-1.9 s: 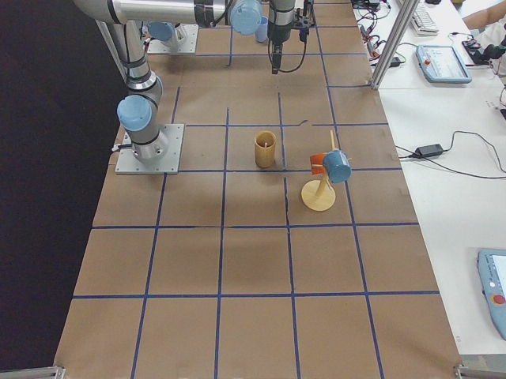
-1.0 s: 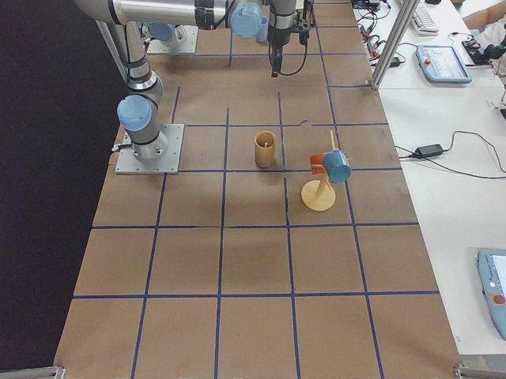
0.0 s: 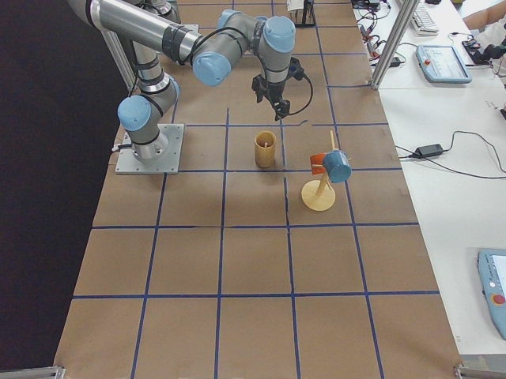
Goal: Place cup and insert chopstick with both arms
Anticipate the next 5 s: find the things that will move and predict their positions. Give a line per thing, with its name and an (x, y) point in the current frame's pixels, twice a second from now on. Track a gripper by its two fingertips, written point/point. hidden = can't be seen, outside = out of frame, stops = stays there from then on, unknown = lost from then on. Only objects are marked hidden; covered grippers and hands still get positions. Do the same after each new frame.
pink chopstick: (266, 152) (266, 152) (266, 152) (266, 152) (266, 152) (266, 152) (266, 152) (266, 151) (267, 146) (268, 128) (270, 112)
right gripper: (278, 119)/(259, 102) (279, 130)/(256, 119) (278, 139)/(254, 133) (276, 142)/(254, 136) (274, 144)/(254, 140) (271, 146)/(256, 143) (268, 147)/(260, 144) (267, 146)/(263, 144) (267, 139)/(263, 138) (266, 121)/(262, 119) (267, 104)/(263, 103)

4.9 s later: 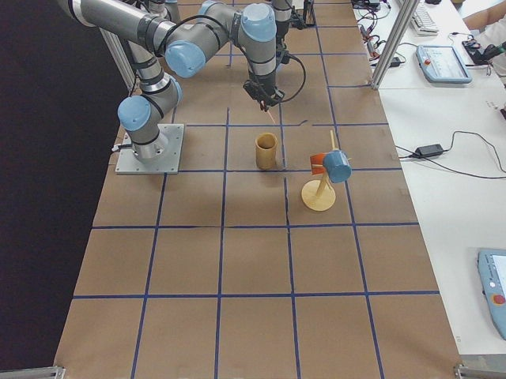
pink chopstick: (269, 113) (274, 105) (280, 97) (285, 89) (286, 81) (285, 70) (282, 56) (278, 54) (273, 58) (271, 63) (270, 65)
right gripper: (266, 106)/(262, 104) (271, 98)/(267, 96) (277, 89)/(273, 87) (282, 81)/(278, 79) (283, 73)/(280, 70) (283, 62)/(280, 59) (279, 47)/(277, 45) (276, 44)/(273, 42) (273, 48)/(269, 44) (276, 51)/(269, 42) (276, 55)/(269, 44)

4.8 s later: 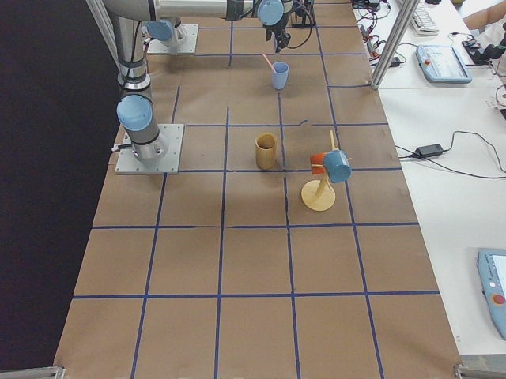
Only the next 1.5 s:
right gripper: (277, 52)/(268, 40) (275, 58)/(269, 48) (273, 65)/(271, 56) (271, 70)/(272, 62)

